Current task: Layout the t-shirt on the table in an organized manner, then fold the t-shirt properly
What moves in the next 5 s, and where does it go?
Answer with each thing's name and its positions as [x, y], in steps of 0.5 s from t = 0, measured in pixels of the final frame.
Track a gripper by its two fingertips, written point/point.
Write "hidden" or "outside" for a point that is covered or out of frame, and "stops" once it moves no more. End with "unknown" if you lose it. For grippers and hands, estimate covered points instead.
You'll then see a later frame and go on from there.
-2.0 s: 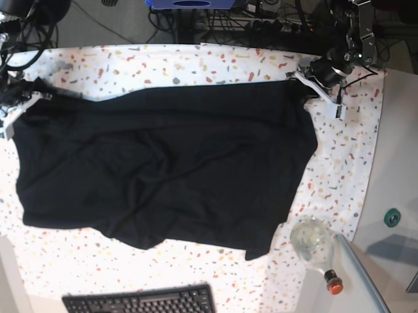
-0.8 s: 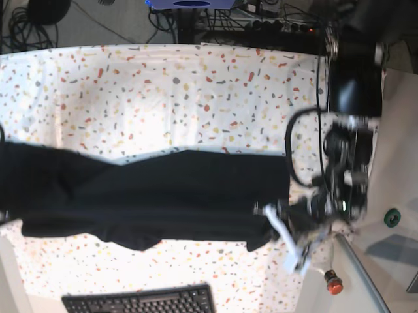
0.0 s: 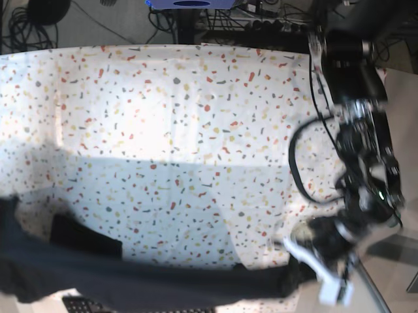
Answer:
black t-shirt: [134, 277] [140, 190] [142, 176] [143, 174] [144, 173] [145, 171] [145, 171] [145, 171] [146, 170] [145, 166] [144, 163]
robot's left gripper: [288, 280]/[287, 280] [282, 144]/[281, 144] [285, 119]/[285, 119] [286, 109]/[285, 109] [287, 112]/[286, 112] [287, 107]/[286, 107] [287, 108]/[286, 108] [288, 108]/[287, 108] [288, 107]/[287, 107] [286, 103]/[285, 103] [286, 95]/[285, 95]
robot's right gripper: outside [4, 118]/[4, 118] [12, 103]/[12, 103] [18, 97]/[18, 97] [4, 105]/outside [11, 105]/[0, 97] [20, 93]/[8, 86] [27, 90]/[16, 83] [29, 75]/[29, 75] [21, 68]/[20, 68] [21, 72]/[20, 72]

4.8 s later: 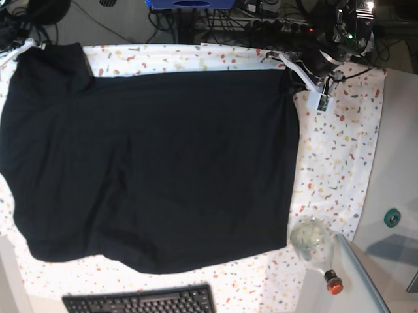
black t-shirt: [145, 160] [144, 168] [147, 179] [149, 189] [151, 192] [152, 196] [154, 199] stops
robot's left gripper: [284, 91]/[283, 90] [287, 121]/[286, 121] [280, 136]/[280, 136] [282, 153]/[282, 153] [291, 161]/[290, 161] [290, 167]/[289, 167] [290, 174]/[289, 174] [307, 177]/[274, 185] [346, 132]/[321, 142] [325, 135]/[299, 142] [315, 139]/[288, 144]
robot's right gripper: [22, 63]/[21, 63] [9, 117]/[8, 116] [22, 169]/[21, 169] [26, 186]/[25, 185] [24, 197]/[24, 196] [24, 202]/[24, 202] [24, 202]/[24, 202] [34, 205]/[15, 193] [23, 159]/[13, 152] [32, 136]/[27, 128] [33, 126]/[28, 118]

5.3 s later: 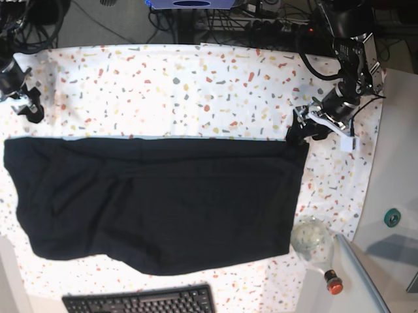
robot's left gripper: [312, 138]/[291, 142] [301, 132]/[301, 132] [301, 136]/[296, 138] [313, 142]/[304, 145] [314, 149]/[306, 154] [308, 150]/[300, 155] [304, 152]/[297, 158] [304, 152]/[297, 158] [304, 153]/[296, 158] [304, 153]/[296, 158] [299, 154]/[297, 155]
robot's right gripper: [34, 123]/[29, 115] [30, 122]/[26, 114] [22, 115]/[18, 106] [22, 114]/[18, 105] [22, 114]/[17, 106] [21, 114]/[17, 106] [21, 129]/[19, 119] [18, 144]/[20, 128] [12, 150]/[14, 134] [12, 146]/[14, 135] [12, 146]/[14, 135]

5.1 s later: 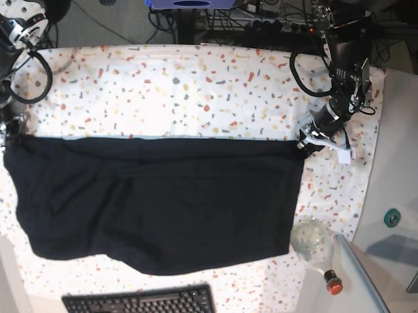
black t-shirt: [155, 200] [155, 212] [157, 212] [160, 192] [163, 173] [132, 248] [112, 288] [131, 239] [143, 177] [148, 160] [151, 146]
robot's left gripper: [297, 154]/[296, 154] [303, 163]/[302, 163] [322, 280]/[321, 281] [324, 202]/[323, 202] [336, 200]/[335, 200] outside outside [276, 201]/[275, 202] [300, 152]/[299, 152] [301, 106]/[300, 106] [311, 98]/[310, 98]
robot's right gripper: [14, 142]/[14, 138] [1, 150]/[1, 149] outside outside outside outside outside outside outside outside outside

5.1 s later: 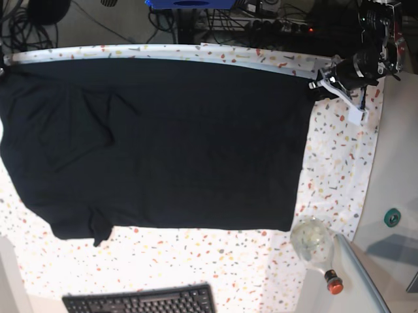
black t-shirt: [152, 143] [154, 141] [155, 141] [155, 141] [155, 141] [155, 140] [158, 140] [162, 140] stops
robot's left gripper: [312, 95]/[311, 95] [317, 89]/[309, 91] [387, 110]/[376, 119] [378, 112]/[378, 112] [376, 111]/[376, 111] [376, 111]/[376, 111] [363, 108]/[363, 108] [375, 109]/[357, 114] [375, 108]/[357, 113] [353, 157]/[332, 159] [308, 188]/[288, 192]
robot's right gripper: outside [4, 78]/outside outside [7, 179]/outside [12, 163]/outside [5, 159]/[4, 158] [24, 131]/[23, 130] [30, 190]/[11, 181] [39, 180]/[22, 171] [30, 184]/[29, 184] [27, 190]/[26, 189]

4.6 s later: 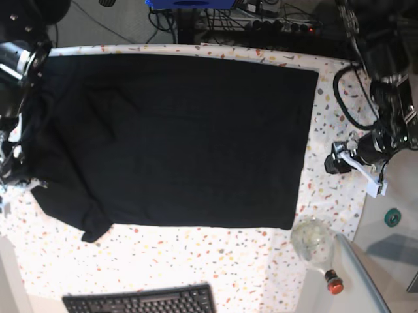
black t-shirt: [161, 140] [163, 137] [166, 135] [167, 132] [166, 127] [165, 126] [164, 127] [164, 127] [165, 136] [167, 139] [164, 135]
robot's left gripper: [347, 166]/[327, 169] [303, 185]/[284, 190] [284, 182]/[283, 182] [298, 165]/[297, 165] [302, 135]/[297, 135] [337, 167]/[318, 173] [318, 175]/[299, 181] [306, 175]/[305, 175] [305, 235]/[304, 235] [302, 218]/[301, 218] [303, 192]/[301, 191]
robot's right gripper: [27, 189]/[26, 189] [26, 190]/[26, 190] [25, 188]/[25, 188] [24, 187]/[24, 187] [26, 187]/[26, 187] [26, 188]/[26, 187] [25, 188]/[24, 188] [25, 191]/[24, 190] [31, 224]/[31, 224] [42, 213]/[42, 213] [20, 195]/[20, 195]

